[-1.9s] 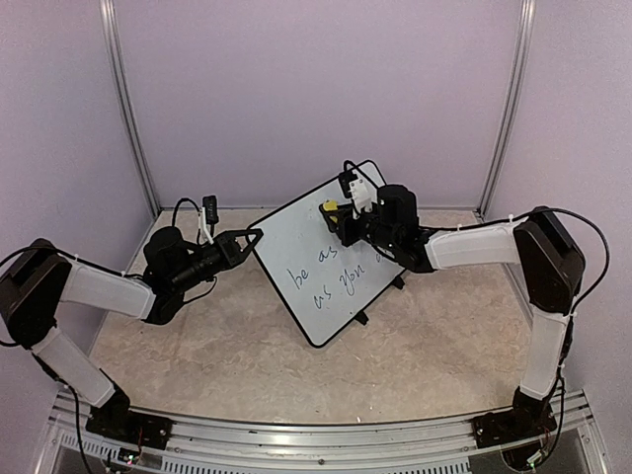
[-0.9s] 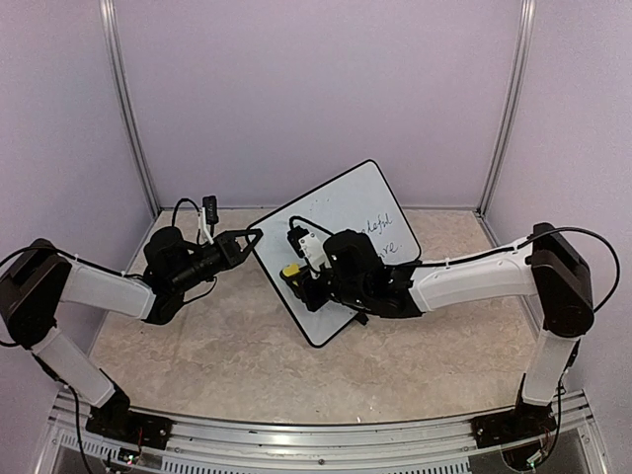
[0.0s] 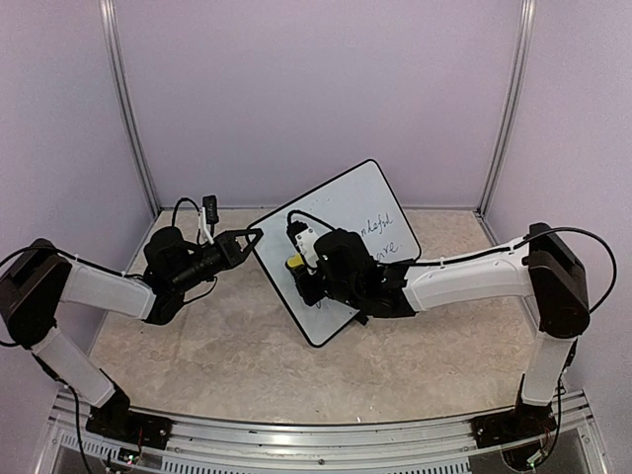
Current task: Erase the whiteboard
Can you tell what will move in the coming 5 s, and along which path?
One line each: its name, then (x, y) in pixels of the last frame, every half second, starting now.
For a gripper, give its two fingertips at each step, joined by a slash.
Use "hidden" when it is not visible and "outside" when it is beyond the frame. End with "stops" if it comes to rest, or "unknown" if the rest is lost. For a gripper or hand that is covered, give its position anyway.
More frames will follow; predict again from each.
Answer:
yellow and black eraser: (298, 270) (307, 296) (310, 290) (314, 286) (313, 286) (316, 282) (324, 274) (330, 269) (333, 271) (330, 254) (339, 268)
robot's right gripper: (295, 270)/(304, 264) (305, 299)/(313, 292) (307, 293)/(316, 287) (311, 276)/(320, 269) (315, 292)/(323, 285) (298, 269)/(307, 262) (327, 284)/(336, 278) (328, 250)/(337, 245) (326, 272)/(334, 267) (325, 256)/(333, 251) (332, 268)/(340, 263)

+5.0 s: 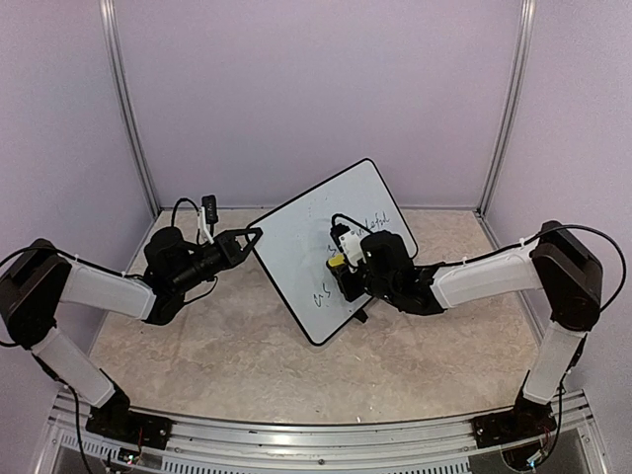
yellow and black eraser: (340, 270) (342, 268) (345, 266) (350, 262) (358, 255) (363, 248) (359, 239) (364, 249) (356, 235) (364, 248) (362, 236)
robot's right gripper: (334, 270)/(342, 265) (331, 248)/(339, 244) (339, 262)/(347, 257) (336, 247)/(345, 243) (351, 253)/(359, 249) (357, 246)/(365, 242) (353, 241)/(361, 237) (357, 250)/(364, 246) (349, 238)/(357, 233) (359, 252)/(367, 248) (355, 232)/(363, 228)

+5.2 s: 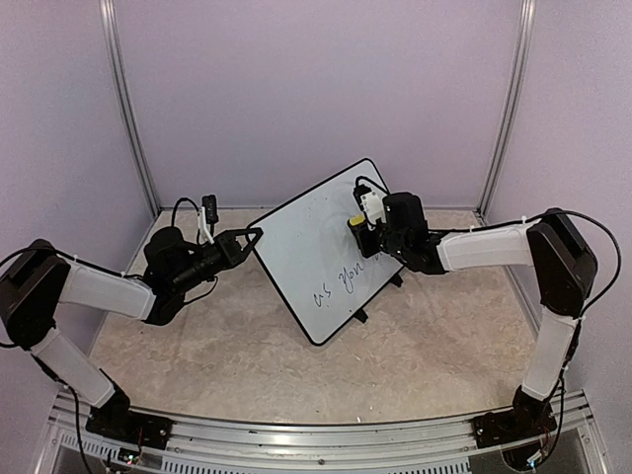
yellow and black eraser: (360, 229) (363, 228) (367, 227) (377, 250) (369, 224) (379, 243) (374, 221) (383, 242) (378, 225) (385, 237) (385, 234)
robot's right gripper: (354, 229)/(362, 226) (364, 246)/(372, 242) (360, 227)/(368, 223) (371, 251)/(379, 247) (362, 224)/(370, 221) (374, 243)/(382, 240) (367, 221)/(375, 217) (376, 242)/(384, 239) (371, 227)/(379, 224) (379, 237)/(386, 234) (376, 232)/(383, 229)

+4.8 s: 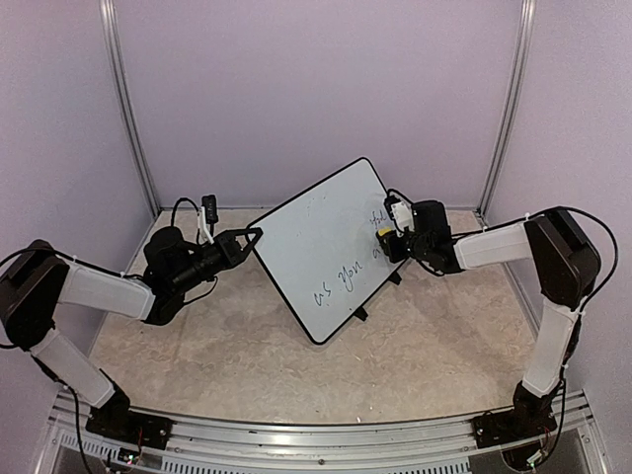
yellow and black eraser: (388, 240) (379, 224) (388, 242) (384, 231) (387, 234) (390, 234) (392, 235) (394, 235) (393, 235) (392, 235) (392, 219)
robot's right gripper: (381, 240)/(388, 237) (372, 226)/(380, 223) (380, 243)/(388, 240) (373, 219)/(380, 216) (379, 233)/(386, 230) (378, 223)/(385, 220) (378, 221)/(386, 218) (387, 232)/(394, 229) (381, 215)/(389, 213) (386, 236)/(393, 233) (386, 217)/(393, 215)

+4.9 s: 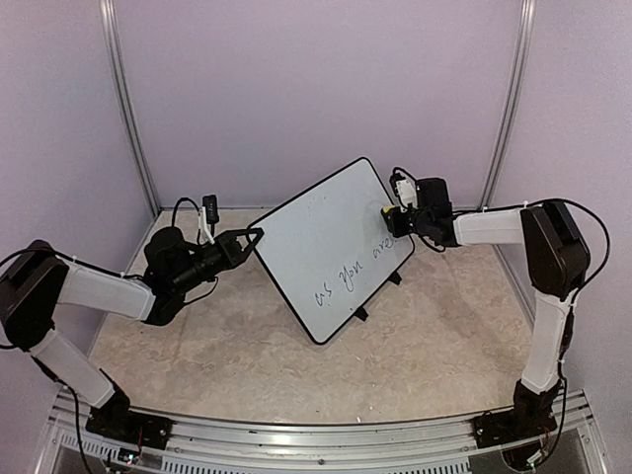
yellow and black eraser: (391, 217) (397, 232) (394, 231) (361, 257) (342, 277) (334, 292) (328, 305) (326, 307) (327, 310) (330, 315) (327, 303)
robot's right gripper: (386, 217)/(393, 215) (391, 232)/(398, 230) (387, 231)/(394, 229) (351, 252)/(359, 248) (328, 286)/(336, 280) (322, 289)/(330, 284) (321, 309)/(329, 303) (322, 308)/(330, 301) (322, 308)/(330, 301) (331, 318)/(338, 311) (323, 300)/(331, 293)

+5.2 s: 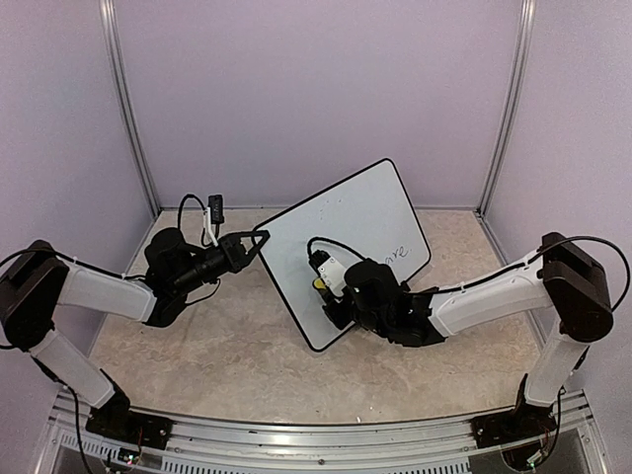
yellow and black eraser: (324, 291) (337, 300) (349, 315) (336, 316) (351, 331) (357, 301) (363, 288) (368, 314) (355, 298) (362, 306) (361, 300)
robot's right gripper: (322, 290)/(330, 283) (332, 299)/(340, 293) (345, 315)/(353, 309) (332, 316)/(340, 309) (347, 329)/(355, 322) (352, 301)/(361, 295) (357, 288)/(365, 283) (368, 321)/(376, 315) (352, 300)/(360, 293) (356, 302)/(364, 295) (360, 302)/(367, 296)

